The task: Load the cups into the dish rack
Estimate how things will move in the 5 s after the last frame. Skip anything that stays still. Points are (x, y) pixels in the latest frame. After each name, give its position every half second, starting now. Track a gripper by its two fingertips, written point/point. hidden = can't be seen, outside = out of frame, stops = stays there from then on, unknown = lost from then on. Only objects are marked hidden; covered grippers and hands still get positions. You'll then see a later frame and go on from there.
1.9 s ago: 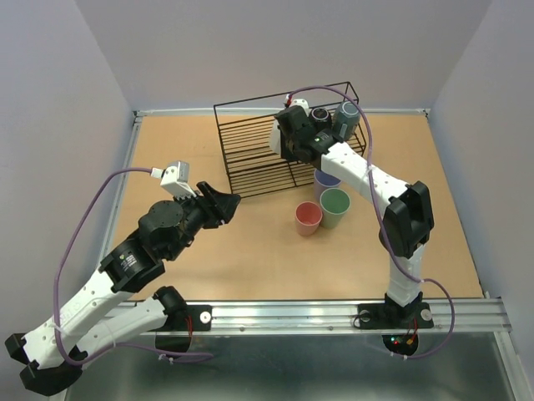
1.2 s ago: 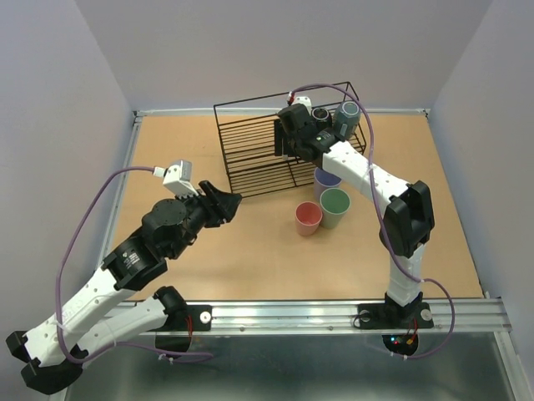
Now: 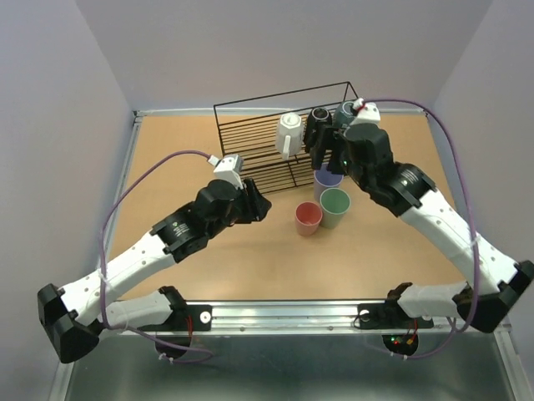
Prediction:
pink cup: (308, 218) (308, 218) (308, 220) (308, 222) (304, 225) (295, 219) (286, 206) (280, 204) (277, 203) stops
robot's left gripper: (256, 203)/(270, 203) (276, 216)/(290, 217) (292, 216)/(305, 217) (294, 216)/(301, 217) (296, 218)/(297, 218) (281, 217)/(281, 217) (269, 200)/(269, 200) (262, 199)/(262, 199) (258, 197)/(259, 197) stops
robot's right gripper: (312, 150)/(340, 152) (340, 187)/(370, 193) (352, 197)/(382, 204) (353, 199)/(383, 206) (353, 199)/(383, 207) (347, 199)/(376, 207) (314, 188)/(340, 193) (296, 178)/(314, 182) (288, 177)/(301, 183) (286, 173)/(290, 181) (287, 173)/(287, 180)

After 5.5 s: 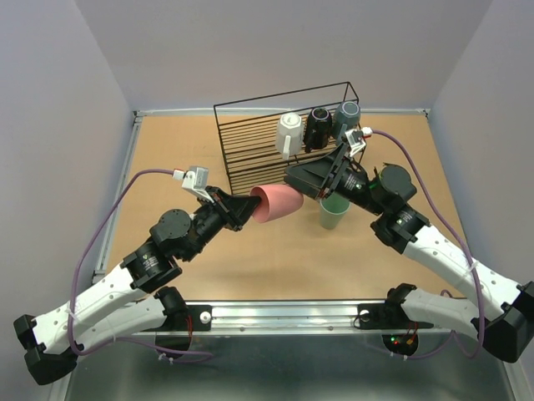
pink cup: (276, 203) (266, 199) (258, 189) (264, 181) (262, 171) (259, 159) (265, 136) (260, 126) (257, 133) (256, 137) (253, 139)
robot's left gripper: (258, 196)/(258, 196) (247, 193)/(247, 193) (240, 185)/(241, 185) (247, 177)/(247, 177) (248, 170)/(248, 170) (248, 168)/(254, 168) (232, 190)/(254, 189) (214, 202)/(235, 200) (209, 207)/(232, 205) (208, 207)/(231, 206) (204, 210)/(226, 209)
robot's right gripper: (285, 170)/(283, 179) (282, 169)/(281, 178) (277, 171)/(277, 183) (276, 167)/(274, 180) (273, 158)/(270, 169) (268, 145)/(267, 156) (266, 123)/(275, 131) (255, 111)/(273, 111) (247, 123)/(267, 119) (249, 120)/(270, 116) (246, 130)/(267, 125)

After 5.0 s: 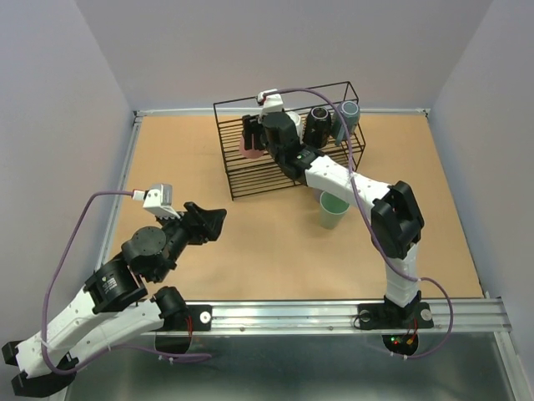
pink cup: (253, 139) (259, 142) (265, 143) stops
green cup: (334, 208) (334, 208) (334, 208) (334, 208) (334, 208) (334, 208) (334, 209) (333, 211) (333, 213) (311, 187) (288, 184)
robot's left gripper: (204, 211)/(226, 210) (203, 211)/(223, 209) (204, 212)/(224, 210) (204, 212)/(224, 210) (221, 210)/(242, 209) (289, 212)/(311, 216) (321, 195)/(340, 199) (315, 202)/(323, 204) (320, 204)/(320, 204) (292, 180)/(293, 180) (264, 178)/(264, 178)
robot's right gripper: (246, 130)/(267, 125) (252, 136)/(273, 130) (254, 139)/(280, 132) (255, 139)/(284, 130) (281, 114)/(316, 108) (355, 158)/(387, 161) (377, 174)/(409, 181) (378, 175)/(411, 182) (369, 172)/(402, 178) (346, 162)/(372, 171) (307, 152)/(320, 167)

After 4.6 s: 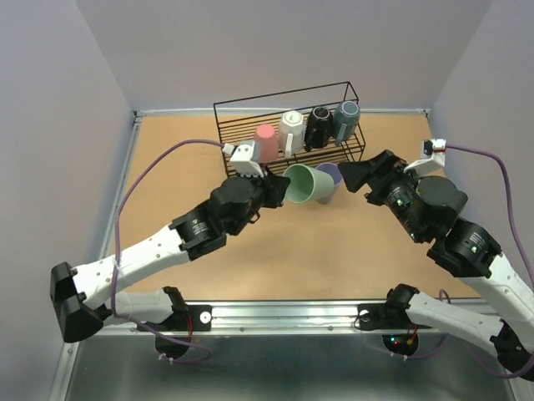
green cup: (308, 184) (286, 183) (275, 175) (273, 172) (275, 165) (275, 157) (280, 101) (276, 85) (271, 87) (268, 90) (267, 90)
robot's left gripper: (287, 179)/(287, 179) (261, 176)/(261, 176) (250, 174)/(251, 174) (249, 173)/(249, 173) (256, 169)/(256, 169) (256, 178)/(265, 176) (225, 201)/(233, 198) (222, 207)/(231, 204) (215, 212)/(224, 209) (206, 217)/(215, 214) (203, 220)/(211, 217)
robot's right gripper: (340, 161)/(364, 171) (306, 152)/(317, 168) (301, 151)/(307, 170) (289, 145)/(294, 165) (290, 141)/(292, 156) (282, 127)/(293, 136) (288, 66)/(307, 73) (265, 61)/(288, 57) (258, 72)/(279, 66) (251, 74)/(272, 67) (249, 74)/(270, 68)

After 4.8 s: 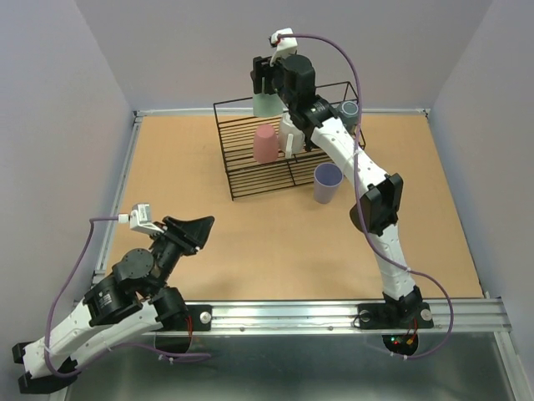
robot's left gripper: (204, 219)/(212, 216) (199, 221)/(207, 218) (198, 222)/(206, 219) (197, 223)/(205, 220) (196, 223)/(204, 220) (196, 223)/(204, 220) (194, 223)/(201, 220) (193, 223)/(200, 220) (196, 224)/(203, 221) stops
robot's right gripper: (250, 74)/(271, 68) (249, 75)/(269, 69) (248, 75)/(268, 69) (244, 87)/(267, 81) (241, 95)/(265, 88) (243, 99)/(269, 92) (246, 94)/(273, 86) (254, 88)/(283, 81) (333, 130)/(366, 133) (333, 157)/(359, 170) (330, 167)/(353, 181)

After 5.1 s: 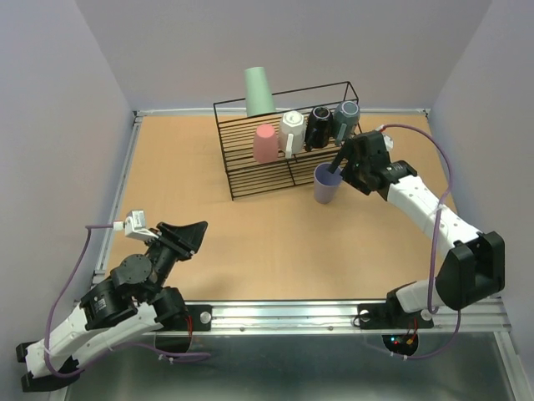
purple cup: (327, 182) (327, 182) (325, 187) (326, 186) (322, 167) (322, 156) (322, 146) (314, 146) (308, 146) (295, 133) (276, 112)
robot's left gripper: (198, 224)/(205, 221) (200, 224)/(208, 221) (203, 225)/(211, 222) (206, 225)/(215, 222) (233, 204)/(250, 198) (278, 176)/(294, 172) (281, 150)/(292, 151) (291, 140)/(303, 144) (284, 128)/(292, 131) (282, 122)/(289, 123) (254, 91)/(271, 88)
robot's right gripper: (331, 169)/(354, 183) (333, 184)/(350, 193) (338, 188)/(341, 190) (340, 189)/(341, 190) (335, 167)/(336, 168) (329, 145)/(329, 145) (331, 141)/(331, 141) (319, 141)/(319, 142) (313, 142)/(312, 142) (305, 143)/(304, 143) (298, 151)/(294, 158)

